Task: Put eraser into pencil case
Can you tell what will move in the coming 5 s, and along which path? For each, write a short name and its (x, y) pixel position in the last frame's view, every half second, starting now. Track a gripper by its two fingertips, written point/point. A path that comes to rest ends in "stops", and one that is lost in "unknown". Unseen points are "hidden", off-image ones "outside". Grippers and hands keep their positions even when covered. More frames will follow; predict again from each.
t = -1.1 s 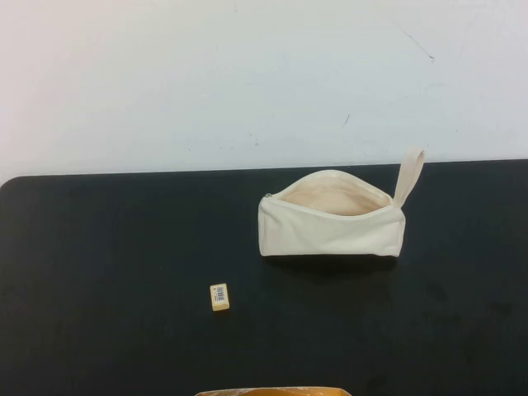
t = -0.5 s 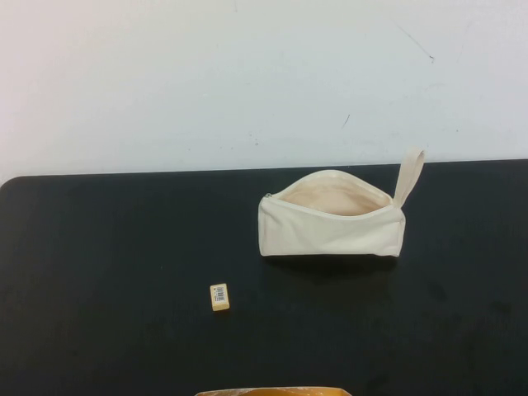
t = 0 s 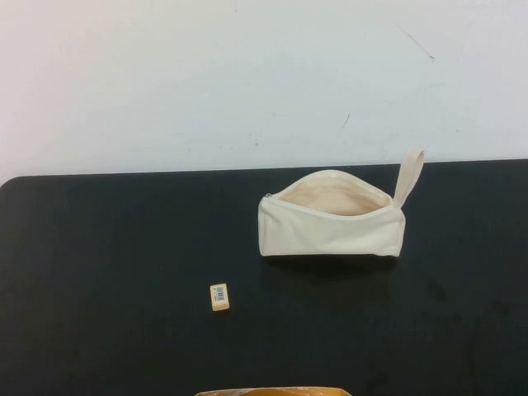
small yellow eraser: (219, 297) (219, 297) (219, 297) (219, 297) (219, 297) (219, 297) (219, 299) (221, 279) hidden hidden hidden
robot's left gripper: outside outside outside (108, 244)/(108, 244) (187, 273)/(213, 283) (212, 292)/(242, 297) (213, 296)/(235, 301) (217, 275)/(230, 279) (315, 166)/(329, 170) (308, 177)/(338, 186) (296, 122)/(299, 124)

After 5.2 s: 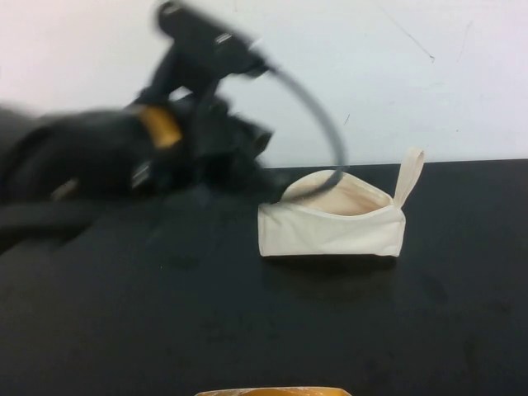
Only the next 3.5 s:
robot's left gripper: (257, 140)/(258, 140) (134, 263)/(135, 264) (53, 382)/(54, 383) outside outside outside outside outside

